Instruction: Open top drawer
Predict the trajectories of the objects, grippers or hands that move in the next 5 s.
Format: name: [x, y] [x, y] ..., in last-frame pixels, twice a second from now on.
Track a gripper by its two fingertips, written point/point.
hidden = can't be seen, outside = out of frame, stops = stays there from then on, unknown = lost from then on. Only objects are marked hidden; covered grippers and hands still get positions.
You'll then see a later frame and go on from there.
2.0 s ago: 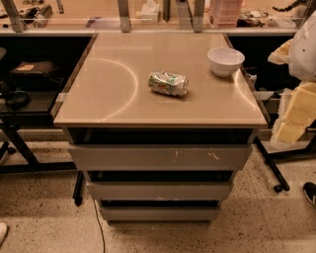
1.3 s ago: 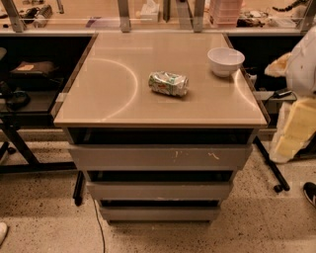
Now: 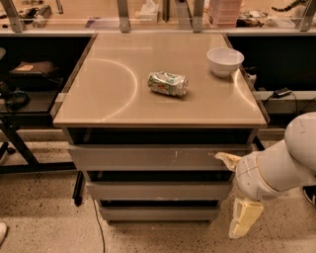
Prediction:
robot gripper: [215, 155]/[234, 236] [214, 153]/[228, 231] [210, 147]/[220, 220] [205, 140]/[211, 206] [200, 132]/[201, 192] [201, 133]/[200, 187] [201, 134]/[200, 182] [200, 141]/[198, 171] [200, 149]/[198, 168] stops

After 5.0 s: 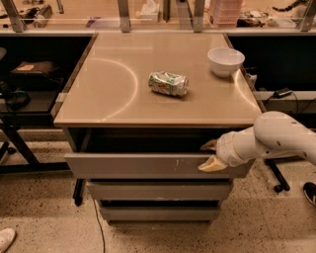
gray top drawer: [159, 148] [160, 148] [160, 151] [160, 154] [160, 156] [159, 158] [159, 158] [159, 164] [159, 169] [159, 171] [159, 174]
robot gripper: [200, 148]/[198, 168] [200, 145]/[199, 177] [199, 150]/[198, 181] [199, 159]/[198, 177] [200, 163]/[200, 182] [203, 166]/[204, 186] [209, 165]/[210, 191] [223, 176]/[225, 215] [227, 184]/[229, 220] [227, 190]/[228, 215] [227, 195]/[227, 211]

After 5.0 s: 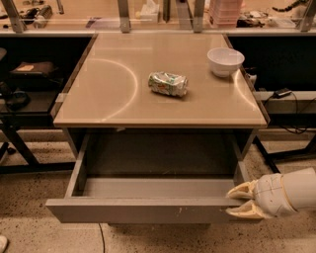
gray top drawer: [159, 174] [159, 174] [159, 174] [159, 174] [159, 174] [159, 176] [159, 179] [159, 183] stops
robot gripper: [227, 195]/[227, 211] [222, 191]/[225, 220] [221, 186]/[227, 230] [221, 180]/[230, 240] [222, 175]/[234, 251] [219, 187]/[228, 242] [217, 199]/[221, 234] [218, 206]/[222, 230] [220, 209]/[223, 233] [220, 209]/[223, 235] [220, 209]/[223, 238]

